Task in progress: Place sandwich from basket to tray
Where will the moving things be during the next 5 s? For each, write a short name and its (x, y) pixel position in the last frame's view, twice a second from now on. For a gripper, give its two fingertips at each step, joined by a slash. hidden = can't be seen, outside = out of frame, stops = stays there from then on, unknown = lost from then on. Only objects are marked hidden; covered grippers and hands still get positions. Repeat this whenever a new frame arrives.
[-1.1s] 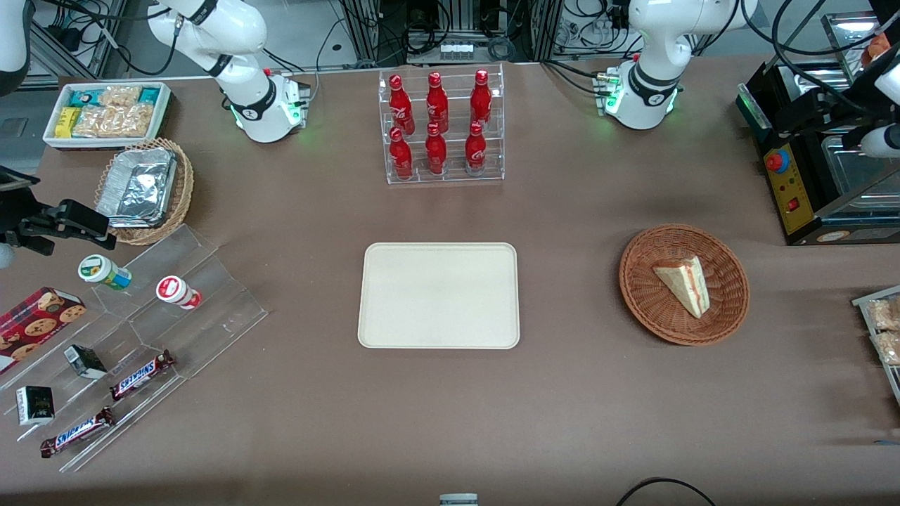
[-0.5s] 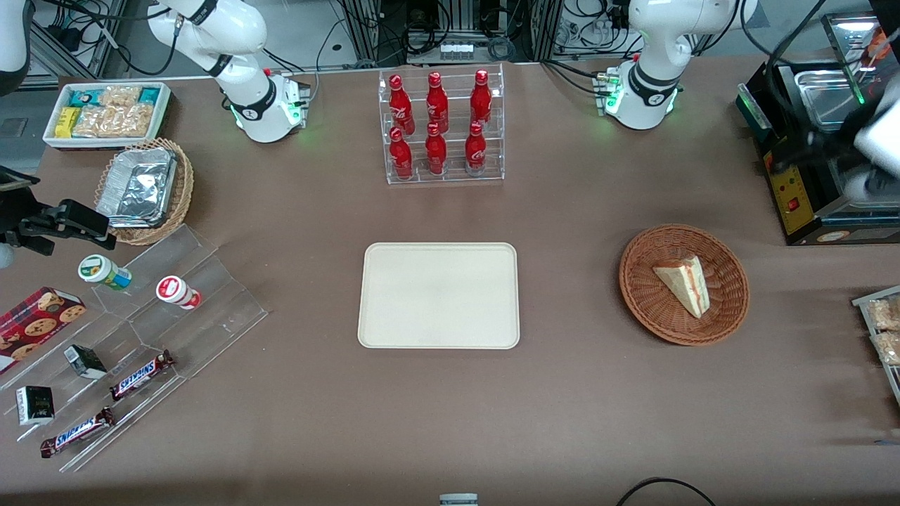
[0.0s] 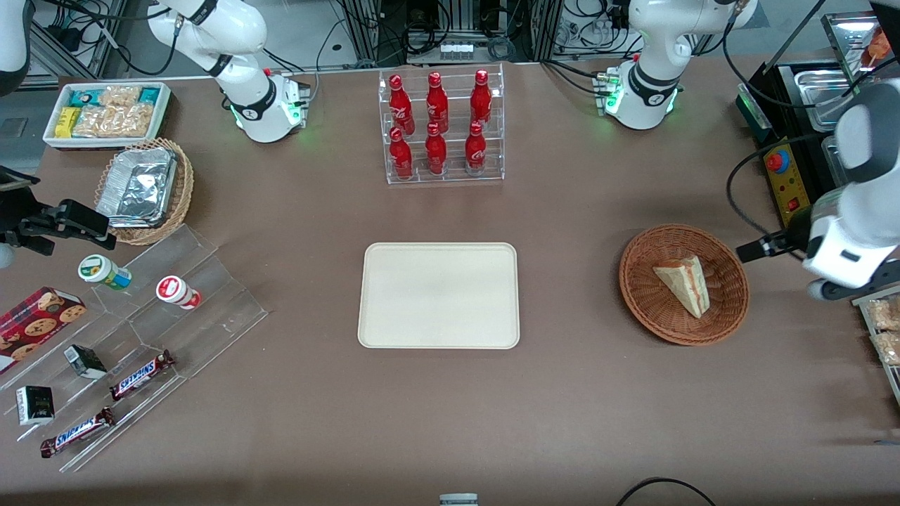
triangular sandwich: (685, 284) (685, 284) (685, 284) (685, 284) (680, 281) (649, 261) (619, 241) (583, 231) (525, 266) (492, 290) (485, 296)
gripper: (741, 255)/(789, 239) (706, 275)/(741, 252) (686, 280)/(713, 255) (675, 284)/(701, 262) (683, 276)/(691, 269) (700, 239)/(708, 234) (655, 209)/(663, 207) (579, 195)/(587, 195) (520, 239)/(527, 238) (492, 263)/(498, 262) (485, 276)/(491, 276)

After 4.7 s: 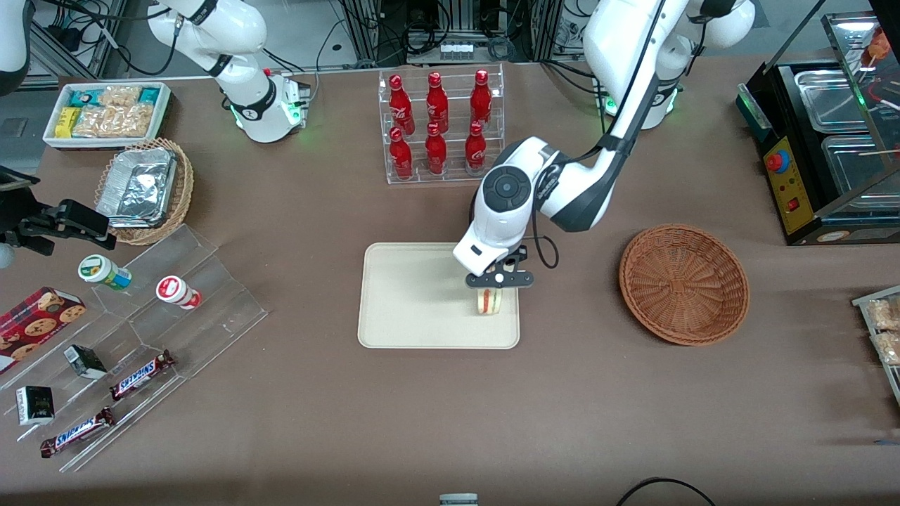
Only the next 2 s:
gripper: (489, 268)/(495, 268) (483, 277)/(491, 277) (478, 279)/(495, 279) (476, 263)/(518, 260) (519, 186)/(572, 182)

